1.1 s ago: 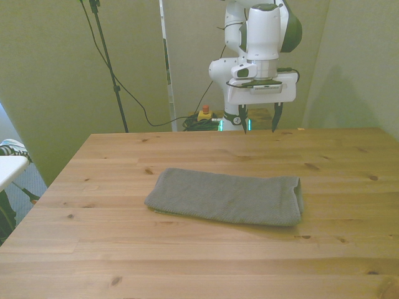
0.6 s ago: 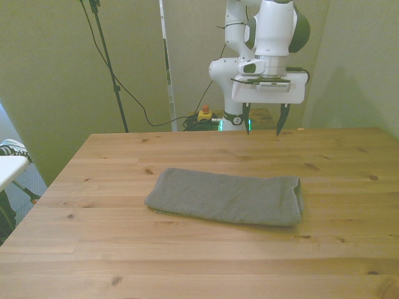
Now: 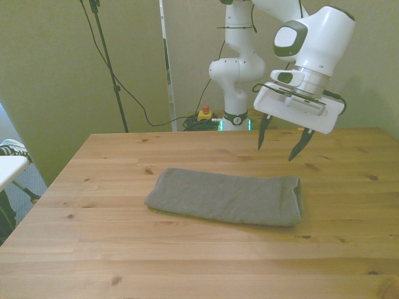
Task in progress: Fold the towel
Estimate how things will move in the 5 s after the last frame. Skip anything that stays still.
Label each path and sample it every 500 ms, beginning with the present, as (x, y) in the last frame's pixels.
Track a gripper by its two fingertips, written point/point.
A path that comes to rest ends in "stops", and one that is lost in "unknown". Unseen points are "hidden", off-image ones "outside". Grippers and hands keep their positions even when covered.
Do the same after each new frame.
gray towel: (226, 197) (226, 197) (226, 197) (226, 197) (226, 197) (226, 197) (226, 197) (225, 196) (224, 192) (220, 186) (212, 181)
gripper: (258, 147)/(286, 157) (272, 172)/(301, 186) (283, 186)/(312, 201) (289, 192)/(317, 207) (272, 189)/(297, 205) (268, 192)/(294, 207) (268, 194)/(290, 206) (272, 194)/(287, 202) (278, 181)/(279, 181) (261, 159)/(261, 159) (244, 143)/(244, 143)

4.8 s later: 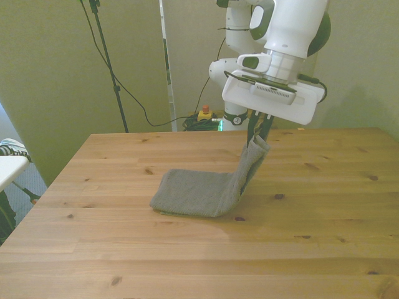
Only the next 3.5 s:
gray towel: (214, 183) (208, 178) (204, 178) (196, 178) (194, 182) (193, 186) stops
gripper: (251, 149)/(251, 149) (232, 137)/(232, 137) (210, 147)/(210, 147) (191, 150)/(191, 150) (180, 155)/(180, 155) (178, 155)/(179, 155) (174, 139)/(186, 135) (200, 112)/(226, 114)

